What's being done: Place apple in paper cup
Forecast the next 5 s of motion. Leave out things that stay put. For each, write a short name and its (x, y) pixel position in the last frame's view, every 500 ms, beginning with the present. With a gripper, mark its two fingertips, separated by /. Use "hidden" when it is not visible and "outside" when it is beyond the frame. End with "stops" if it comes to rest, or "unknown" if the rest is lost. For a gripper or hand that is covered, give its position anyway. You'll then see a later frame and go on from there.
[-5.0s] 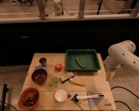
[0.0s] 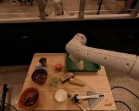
robot's right gripper: (81, 69)/(71, 58) (79, 69)/(68, 59) (77, 69)/(66, 59) (74, 69)/(63, 59) (73, 69)/(61, 60) (72, 69)/(61, 60) (71, 69)/(59, 61) (70, 70)/(58, 62) (69, 70)/(57, 63) (66, 70)/(54, 62) (64, 71)/(53, 64)

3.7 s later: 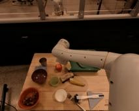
robot's right gripper: (69, 70)/(58, 62) (68, 70)/(56, 63) (65, 70)/(54, 63) (63, 72)/(53, 64) (62, 72)/(52, 64) (63, 73)/(53, 65) (62, 72)/(55, 66) (60, 70)/(58, 68) (58, 67)/(58, 67) (57, 65)/(56, 65) (56, 64)/(55, 64)

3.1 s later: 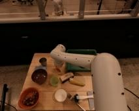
red apple: (58, 67) (59, 67) (58, 66) (58, 67) (58, 67) (58, 68) (58, 69) (58, 71) (58, 74) (59, 76) (59, 79)
robot's right gripper: (62, 72)/(56, 67) (59, 69)/(58, 68) (58, 67)/(57, 66) (56, 65)/(56, 64) (56, 65)/(55, 64) (56, 65)/(55, 65) (56, 68)/(55, 68) (57, 71)/(56, 71) (58, 74)/(57, 73) (58, 77)/(57, 77) (59, 80)/(58, 79)

